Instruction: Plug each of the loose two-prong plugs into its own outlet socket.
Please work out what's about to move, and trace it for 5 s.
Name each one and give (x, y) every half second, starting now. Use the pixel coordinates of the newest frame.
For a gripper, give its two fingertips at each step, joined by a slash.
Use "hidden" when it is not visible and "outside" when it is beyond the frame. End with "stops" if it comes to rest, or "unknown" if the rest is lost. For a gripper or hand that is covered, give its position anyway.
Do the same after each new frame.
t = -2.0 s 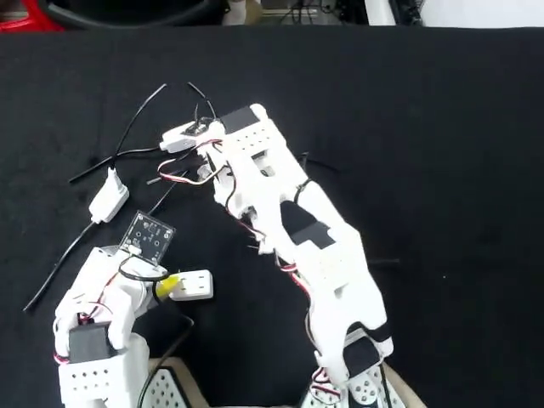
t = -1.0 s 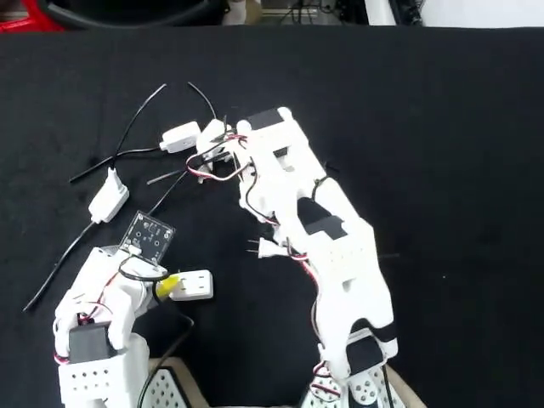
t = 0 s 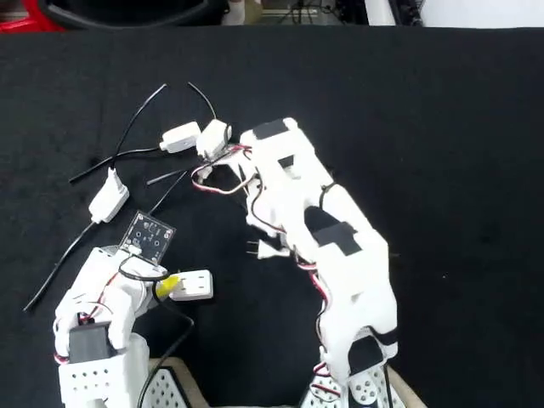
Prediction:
right gripper: (241, 172)/(250, 165) (240, 171)/(249, 164) (239, 170)/(248, 164) (238, 169)/(248, 162) (226, 193)/(235, 187) (238, 178)/(248, 171) (240, 172)/(249, 165) (237, 171)/(247, 164) (235, 169)/(244, 162) stops

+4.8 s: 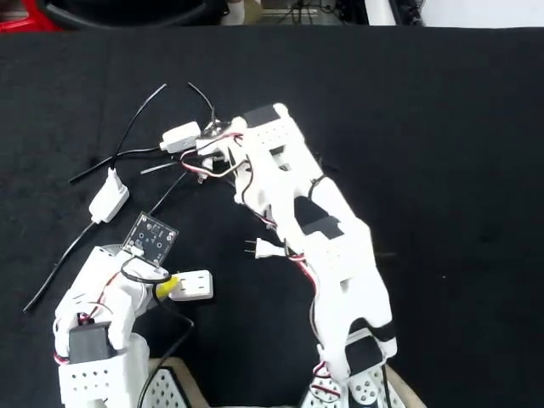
white two-prong plug with black cord: hidden hidden hidden hidden hidden hidden hidden (218, 168) (204, 190) (212, 207) (248, 191)
left gripper: (179, 277)/(167, 269) (179, 277)/(167, 269) (179, 277)/(167, 269) (179, 277)/(167, 269) (179, 277)/(167, 269) (179, 277)/(167, 269) (187, 266)/(161, 256) (206, 240)/(146, 225) (225, 212)/(156, 192) (201, 210)/(140, 188) (190, 242)/(141, 229)
right gripper: (232, 169)/(241, 162) (231, 168)/(241, 161) (231, 167)/(241, 160) (230, 168)/(240, 161) (229, 169)/(239, 163) (230, 162)/(239, 155) (227, 156)/(237, 150) (213, 173)/(226, 169) (192, 196)/(210, 187) (202, 211)/(221, 202) (235, 198)/(253, 194)

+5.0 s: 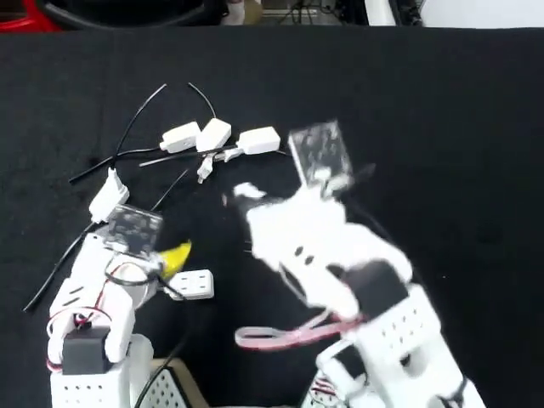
white outlet socket with black cord: (190, 286) hidden hidden hidden hidden (193, 258) (193, 258) (191, 263) (190, 267) (210, 276) (233, 280)
left gripper: (190, 242)/(141, 229) (195, 312)/(174, 268) (191, 303)/(181, 270) (192, 284)/(179, 258) (209, 268)/(190, 245) (146, 252)/(120, 232) (139, 265)/(111, 247) (139, 265)/(111, 247) (151, 268)/(124, 249) (186, 284)/(167, 264) (216, 283)/(202, 268)
right gripper: (235, 198)/(253, 194) (322, 178)/(334, 174) (327, 178)/(338, 174) (327, 178)/(338, 174) (323, 178)/(335, 174) (231, 234)/(241, 226) (212, 243)/(222, 235) (201, 256)/(210, 248) (195, 263)/(205, 255) (282, 226)/(298, 221) (342, 196)/(361, 192)

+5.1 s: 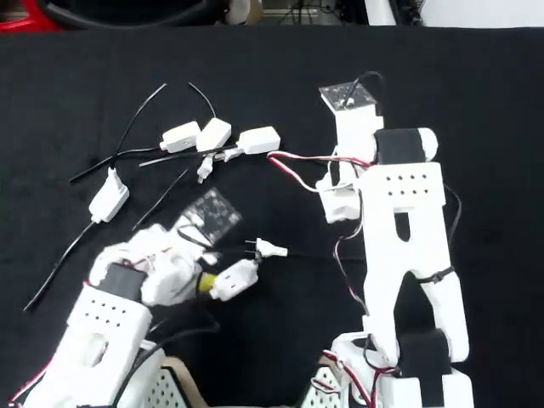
white outlet socket with black cord: (235, 280) (241, 277) hidden hidden hidden (184, 242) (148, 237) (112, 232) hidden hidden hidden
white two-prong plug with black cord: hidden hidden hidden hidden hidden (191, 229) (151, 226) (111, 222) hidden hidden hidden
left gripper: (218, 280)/(205, 267) (233, 297)/(218, 272) (232, 291)/(218, 267) (227, 280)/(216, 261) (212, 272)/(200, 256) (168, 257)/(157, 244) (130, 249)/(121, 237) (93, 242)/(84, 230) (156, 200)/(137, 182) (230, 160)/(200, 137) (234, 155)/(206, 134)
right gripper: (342, 195)/(361, 191) (349, 195)/(369, 193) (352, 189)/(372, 187) (353, 182)/(373, 180) (354, 176)/(374, 174) (348, 171)/(368, 169) (327, 170)/(347, 167) (306, 170)/(325, 165) (337, 172)/(357, 169) (373, 174)/(393, 174) (377, 174)/(397, 174)

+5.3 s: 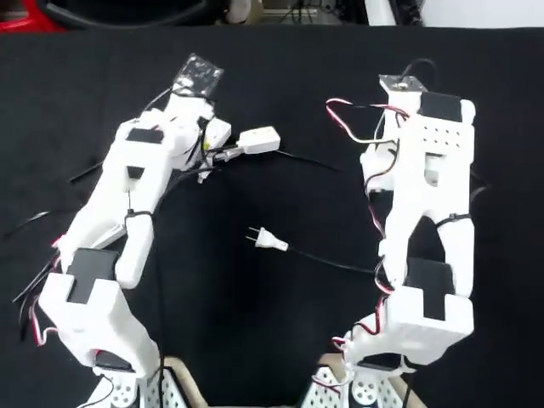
white outlet socket with black cord: (213, 136) (220, 135) (220, 137) (216, 143) (199, 174) (182, 206) (165, 232) (154, 230) stops
white outlet socket with black cord: (258, 140) (255, 133) stops
left gripper: (213, 160)/(190, 139) (211, 160)/(191, 147) (206, 174)/(188, 158) (201, 190)/(183, 173) (180, 219)/(165, 205) (158, 247)/(148, 237) (139, 272)/(129, 261) (155, 258)/(143, 252) (172, 242)/(144, 237) (177, 234)/(144, 230) (176, 233)/(143, 227)
right gripper: (377, 174)/(397, 174) (377, 175)/(396, 175) (375, 179)/(394, 179) (374, 179)/(394, 179) (370, 180)/(390, 179) (366, 180)/(386, 178) (310, 189)/(328, 182) (289, 223)/(305, 212) (278, 242)/(291, 227) (274, 249)/(285, 234) (275, 250)/(285, 235)

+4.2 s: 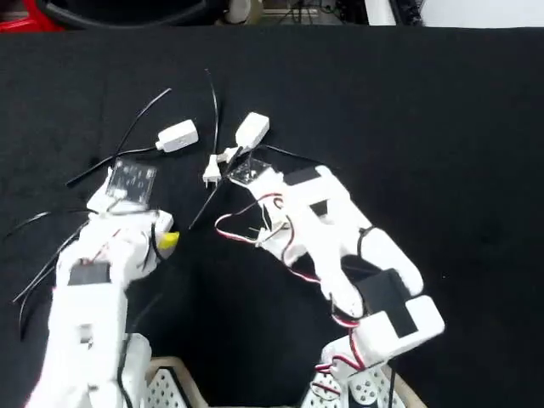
white two-prong plug with black cord: (269, 240) (269, 240) (269, 240) (269, 240) (269, 240) (266, 237) (260, 232) hidden hidden hidden hidden
white outlet socket with black cord: (157, 229) (155, 231) (154, 232) (157, 234) hidden hidden (193, 241) stops
left gripper: (178, 235)/(144, 231) (177, 234)/(144, 229) (175, 232)/(143, 226) (178, 234)/(152, 225) (200, 245)/(180, 227) (197, 249)/(175, 227) (173, 243)/(142, 225) (169, 259)/(138, 236) (170, 280)/(140, 252) (171, 283)/(142, 255) (171, 287)/(144, 257)
right gripper: (274, 249)/(286, 234) (274, 249)/(285, 235) (275, 250)/(285, 236) (276, 249)/(285, 236) (277, 249)/(285, 236) (274, 245)/(282, 233) (269, 239)/(276, 229) (265, 236)/(273, 226) (262, 233)/(269, 223) (270, 228)/(277, 218) (279, 224)/(285, 214)

